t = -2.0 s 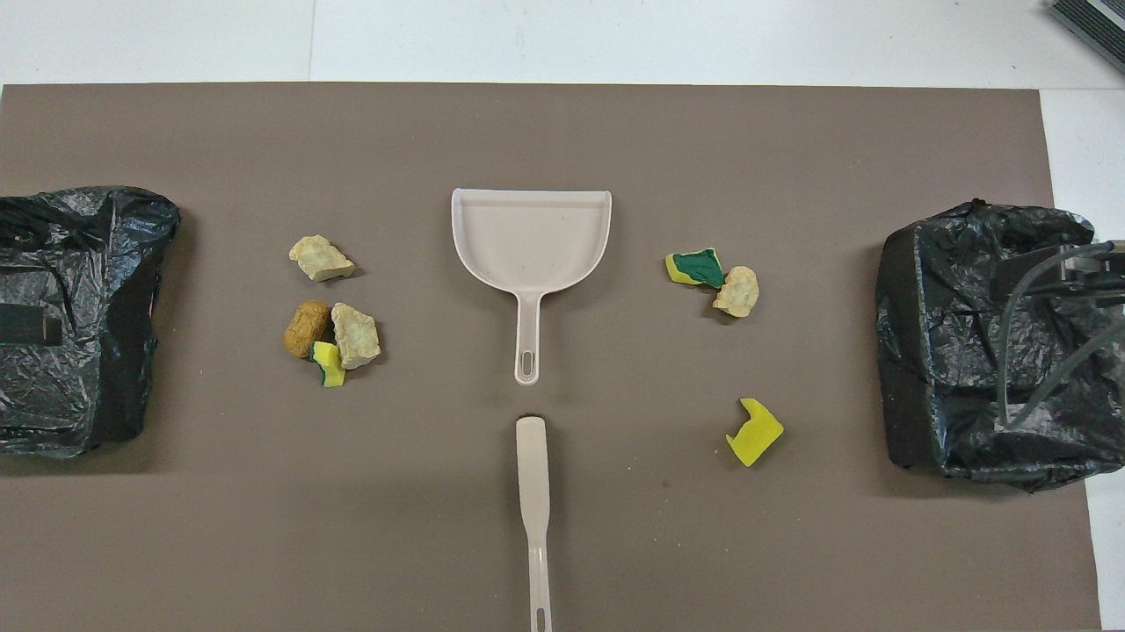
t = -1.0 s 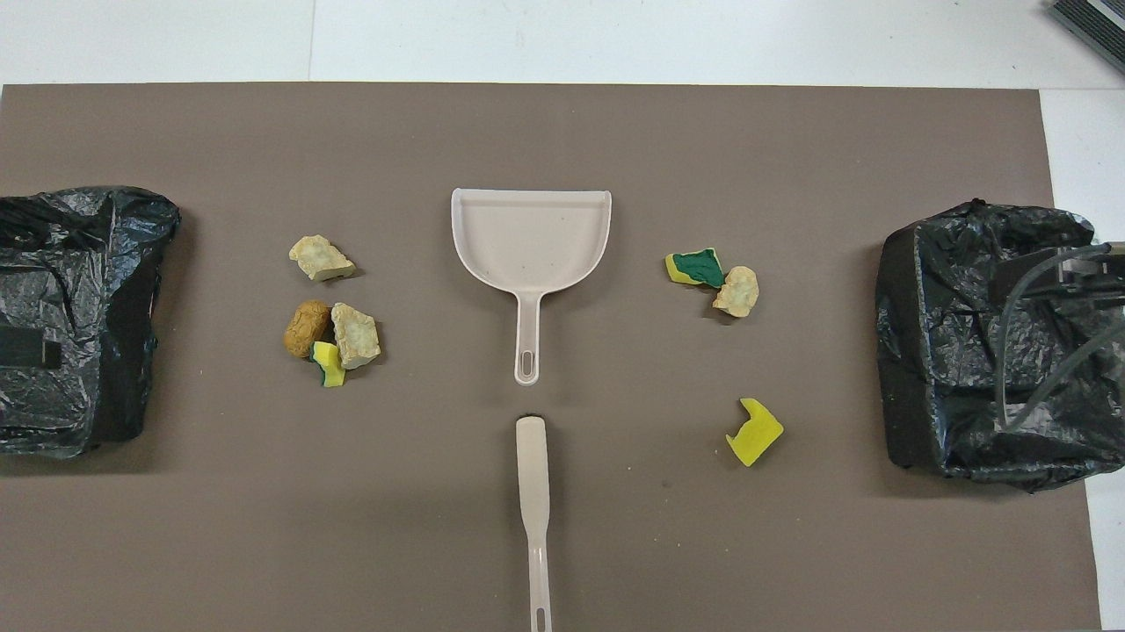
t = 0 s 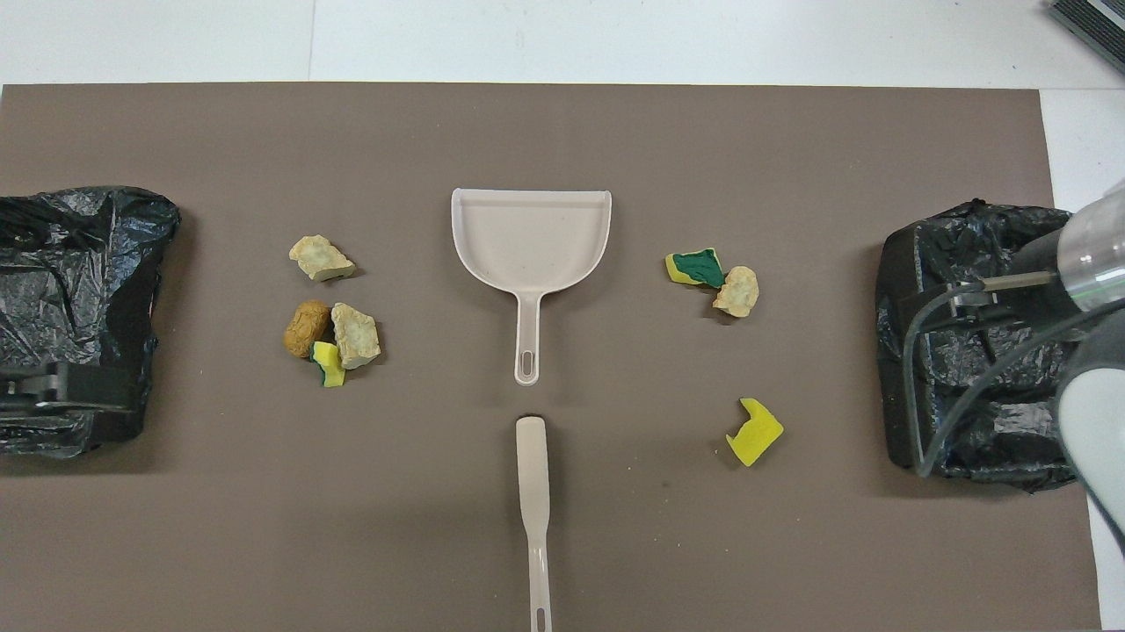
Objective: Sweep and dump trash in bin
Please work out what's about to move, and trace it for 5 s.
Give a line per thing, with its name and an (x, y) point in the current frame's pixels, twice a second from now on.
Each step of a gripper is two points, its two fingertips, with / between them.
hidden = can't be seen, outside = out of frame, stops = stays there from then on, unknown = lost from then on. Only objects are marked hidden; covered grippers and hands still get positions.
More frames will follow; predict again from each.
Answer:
beige dustpan: (531, 256) (531, 256) (531, 256) (531, 256) (531, 256) (531, 256) (530, 256) (536, 249) (556, 245) (580, 282) (584, 303)
beige hand brush: (534, 518) (534, 518) (534, 518) (534, 518) (534, 518) (534, 518) (535, 518) (514, 520) (432, 511) (298, 459) (253, 422)
robot's left gripper: (130, 399)/(24, 412) (316, 471)/(223, 474) (416, 479)/(337, 480) (514, 527)/(443, 523) (556, 554)/(489, 545) (566, 581)/(502, 573) (545, 584)/(527, 582) (536, 590)/(517, 588) (452, 589)/(431, 591) (327, 521)/(305, 528) (253, 434)/(232, 440)
robot's right gripper: (1001, 315)/(904, 323) (848, 299)/(763, 300) (719, 294)/(641, 294) (635, 303)/(565, 297) (568, 334)/(504, 329) (566, 334)/(518, 330) (558, 335)/(524, 333) (558, 331)/(537, 333) (618, 307)/(597, 317) (672, 322)/(659, 340) (688, 342)/(683, 364)

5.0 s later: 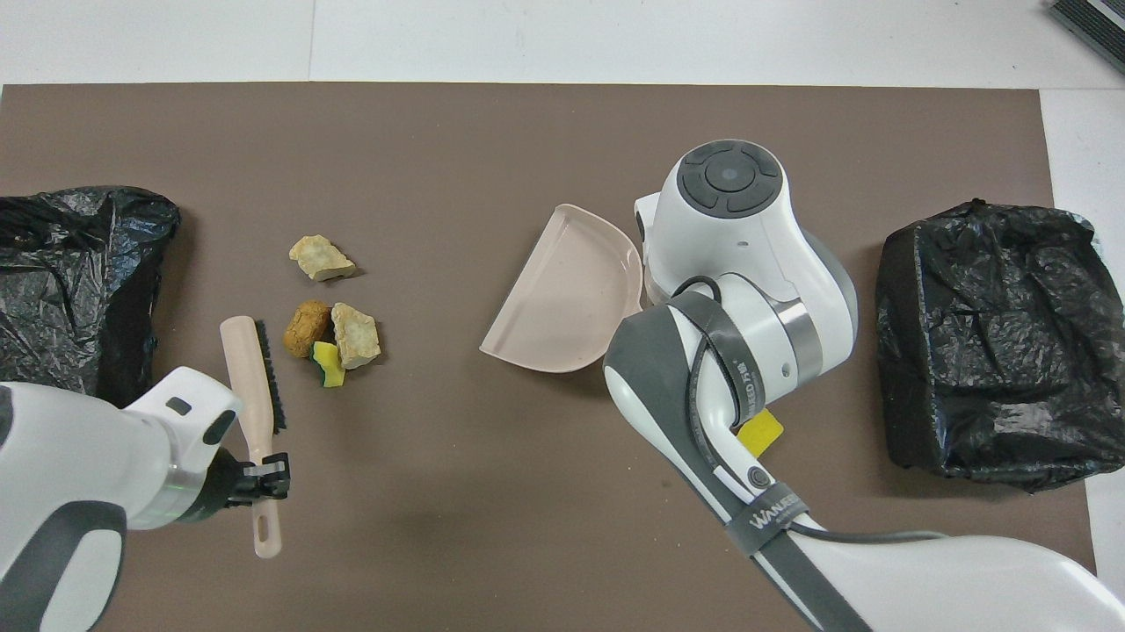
beige dustpan: (584, 298) (591, 361) (585, 368) (577, 374) (563, 374) stops
beige hand brush: (255, 427) (236, 364) (294, 372) (357, 384) (429, 407) (477, 412) (423, 389) (331, 344) (259, 262) (322, 309) (394, 350)
pale bread chunk with crust: (320, 258) (320, 258) (320, 258) (320, 258) (320, 258) (320, 258) (320, 258) (320, 258) (324, 259) (373, 269) (439, 281)
brown bread nugget: (308, 328) (308, 328) (340, 331) (379, 334) (452, 346) (498, 348) (485, 352) (465, 355) (469, 355) stops
large pale bread chunk: (355, 335) (355, 335) (386, 337) (423, 339) (494, 352) (535, 363) stops
small yellow sponge piece with green edge: (327, 363) (327, 363) (361, 366) (402, 369) (471, 382) (510, 386) (499, 395) stops
robot's left gripper: (255, 439)/(235, 445) (250, 425)/(230, 428) (318, 422)/(299, 426) (389, 437)/(370, 442) (450, 461)/(432, 464) (494, 470)/(475, 471) (411, 441)/(391, 442) (231, 363)/(210, 363) (255, 319)/(237, 317) (317, 364)/(299, 361) (428, 427)/(410, 423)
robot's right gripper: (688, 340)/(683, 362) (686, 345)/(686, 368) (685, 350)/(685, 372) (665, 356)/(666, 378) (655, 356)/(655, 379) stops

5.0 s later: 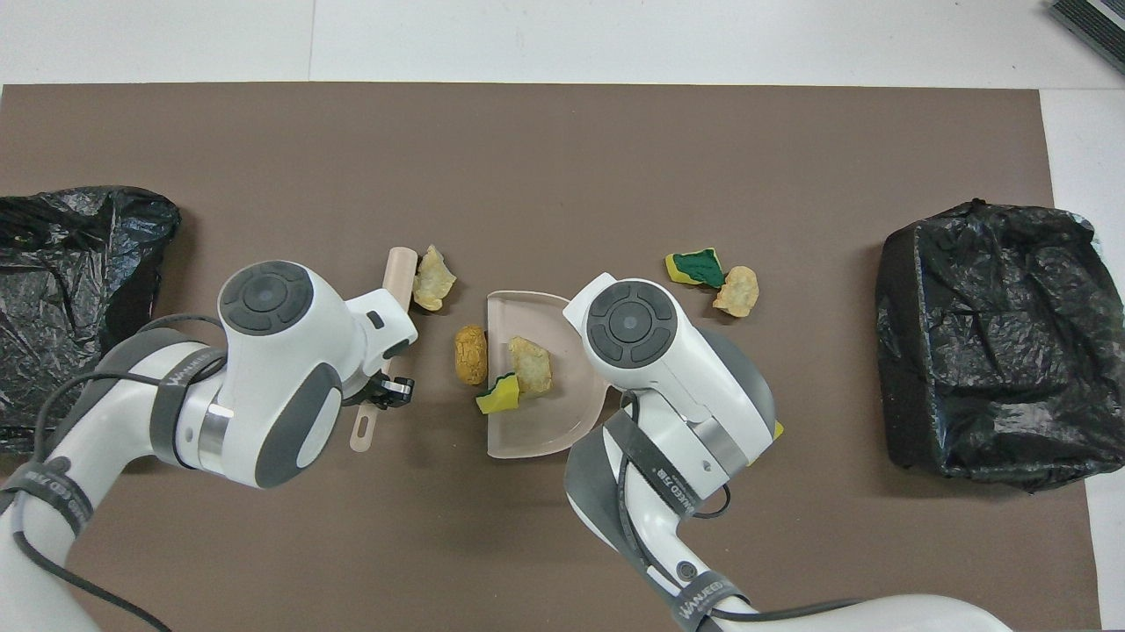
beige dustpan: (557, 374) (557, 374) (557, 373) (559, 366) (579, 348) (652, 319) (732, 306) (830, 309) (1023, 312) (1085, 329) (1096, 331)
beige hand brush: (385, 344) (490, 416) (489, 446) (421, 442) (360, 433) (420, 455) (490, 474) (508, 478) (513, 490) stops
pale bread chunk with crust: (432, 279) (506, 297) (529, 308) (553, 314) (588, 302) (658, 270) (736, 254) (826, 257) (1024, 265) (1060, 285) (1007, 296)
brown bread nugget: (469, 355) (528, 376) (543, 391) (544, 383) (564, 366) (635, 338) (718, 326) (816, 332) (1006, 338) (1042, 354) (993, 378)
large pale bread chunk: (529, 365) (561, 373) (573, 376) (575, 369) (596, 352) (671, 323) (755, 309) (851, 313) (1049, 320) (1089, 339) (1034, 352)
small yellow sponge piece with green edge: (499, 395) (538, 418) (561, 433) (561, 424) (578, 407) (655, 380) (745, 369) (848, 373) (1038, 378) (1075, 393) (1031, 405)
robot's left gripper: (420, 422)/(402, 418) (496, 478)/(478, 474) (492, 508)/(473, 504) (434, 540)/(412, 533) (357, 501)/(333, 500) (408, 511)/(386, 511) (522, 538)/(503, 540) (526, 552)/(507, 553) (530, 557)/(511, 558) (531, 551)/(512, 553) (531, 546)/(512, 548)
robot's right gripper: (651, 360)/(651, 382) (652, 361)/(651, 383) (652, 361)/(651, 383) (652, 361)/(652, 383) (677, 337)/(676, 360) (759, 299)/(760, 323) (891, 274)/(895, 299) (1071, 274)/(1080, 300) outside outside outside

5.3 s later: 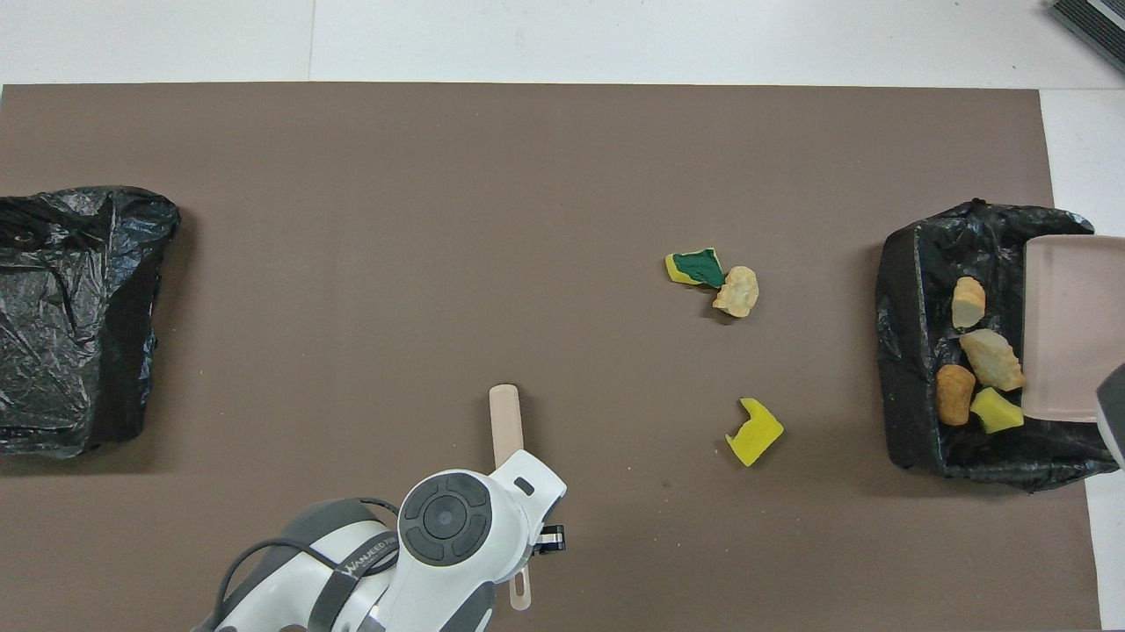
beige dustpan: (1100, 328) (1116, 302) (990, 311) (920, 285) (842, 277) (736, 279) (588, 281) (530, 257) stops
robot's left gripper: (544, 543)/(500, 547) (529, 458)/(460, 472) (409, 404)/(333, 415) (271, 378)/(194, 381) (111, 363)/(17, 358) (89, 306)/outside (85, 278)/outside (110, 263)/(10, 263) (208, 219)/(118, 226) (247, 218)/(159, 226) (330, 210)/(247, 226)
robot's right gripper: outside outside outside (1053, 333)/(1037, 356) (916, 353)/(891, 363) (740, 376)/(714, 378) (604, 364)/(580, 363) (538, 333)/(515, 332) (537, 324)/(505, 321) (559, 323)/(492, 317) (570, 410)/(499, 411)

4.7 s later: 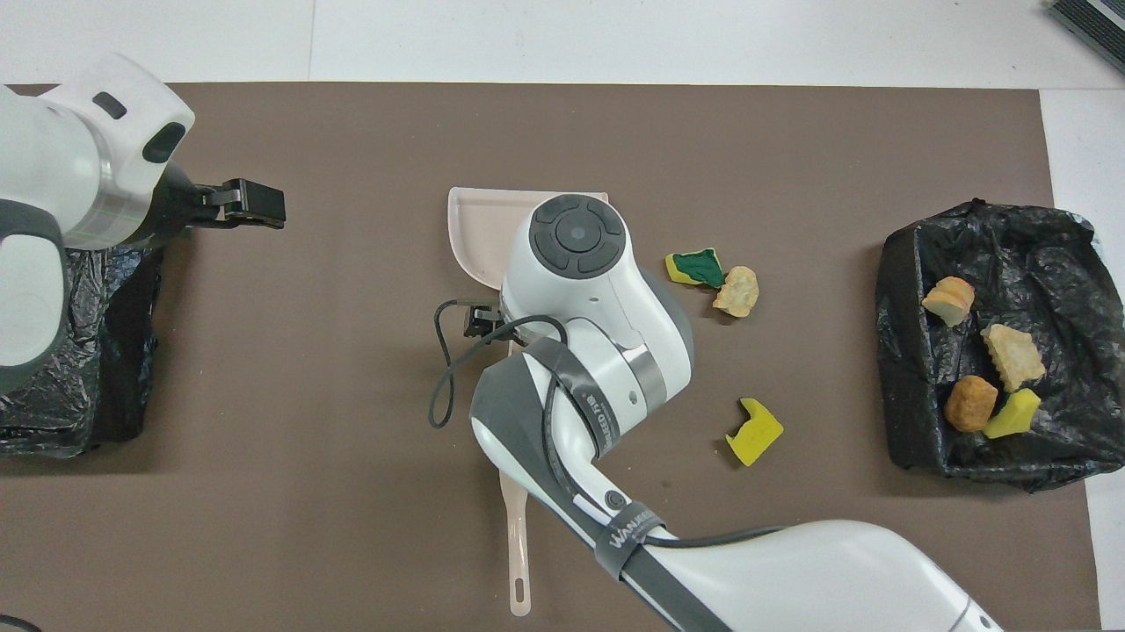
beige dustpan: (527, 255) (527, 255) (527, 255) (527, 255) (527, 255) (510, 246) (455, 227) (393, 255) (383, 298) (388, 326) (401, 332)
beige hand brush: (513, 493) (513, 493) (513, 493) (513, 493) (517, 493) (527, 493) (571, 492) (672, 481) (752, 482) (781, 466) (759, 442)
notched yellow sponge piece: (754, 432) (754, 432) (754, 432) (754, 432) (754, 432) (754, 432) (754, 432) (758, 432) (773, 431) (771, 418) (747, 398)
robot's left gripper: (278, 216)/(192, 225) (375, 195)/(296, 217) (517, 227)/(450, 247) (559, 329)/(496, 337) (548, 330)/(499, 336) (525, 321)/(503, 323) (420, 307)/(396, 298) (302, 319)/(285, 300) (269, 337)/(258, 314) (296, 381)/(286, 358) (322, 384)/(312, 363)
robot's right gripper: (564, 348)/(495, 344) (568, 445)/(498, 446) (564, 532)/(494, 531) (560, 543)/(505, 543) (552, 544)/(517, 543) (543, 543)/(524, 543) (578, 547)/(558, 545) (676, 537)/(655, 531) (746, 537)/(726, 526) (773, 509)/(754, 500) (702, 457)/(683, 452)

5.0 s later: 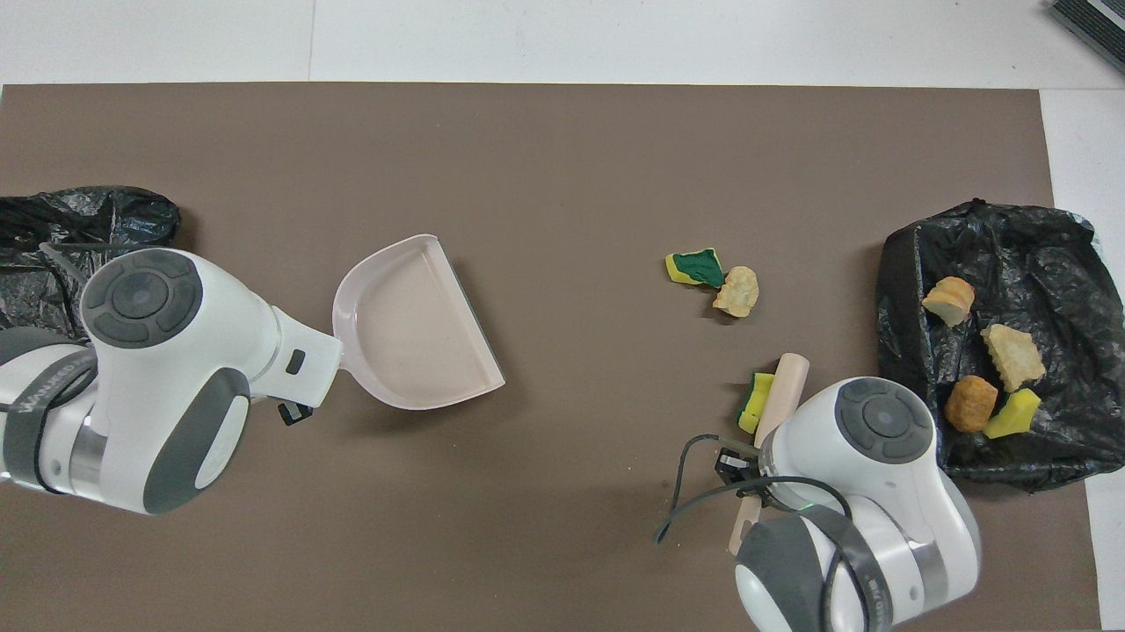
beige dustpan: (399, 332) (422, 328) (439, 347) (445, 348) (450, 348) (450, 346) (450, 346) (449, 347) (444, 362) stops
beige hand brush: (768, 446) (649, 395) (709, 353) (740, 331) (771, 310) (607, 355) (532, 370) (541, 374) (627, 405) (584, 420) (539, 430)
green-topped sponge piece: (694, 267) (694, 267) (694, 267) (694, 267) (694, 267) (555, 297) (458, 310) (440, 312) (439, 327) stops
small tan bread chunk: (737, 291) (737, 291) (737, 291) (740, 293) (743, 295) (584, 337) (478, 352) (473, 360) (462, 376) (456, 383) (449, 380)
notched yellow sponge piece: (758, 402) (623, 353) (633, 351) (633, 351) (633, 351) (582, 380) hidden hidden (573, 393) (528, 401) (486, 402)
robot's left gripper: (322, 384)/(311, 363) (336, 387)/(325, 367) (355, 399)/(344, 379) (365, 400)/(354, 380) (366, 401)/(355, 381) (366, 401)/(355, 381) (366, 401)/(355, 382) (360, 410)/(350, 390) (352, 414)/(344, 393) stops
robot's right gripper: (711, 460)/(693, 454) (663, 447)/(643, 444) (755, 393)/(734, 393) (814, 346)/(796, 351) (757, 360)/(739, 366) (626, 402)/(609, 405) (542, 425)/(524, 427) (609, 432)/(589, 433) (677, 486)/(657, 485) (620, 480)/(601, 480) (538, 486)/(519, 488)

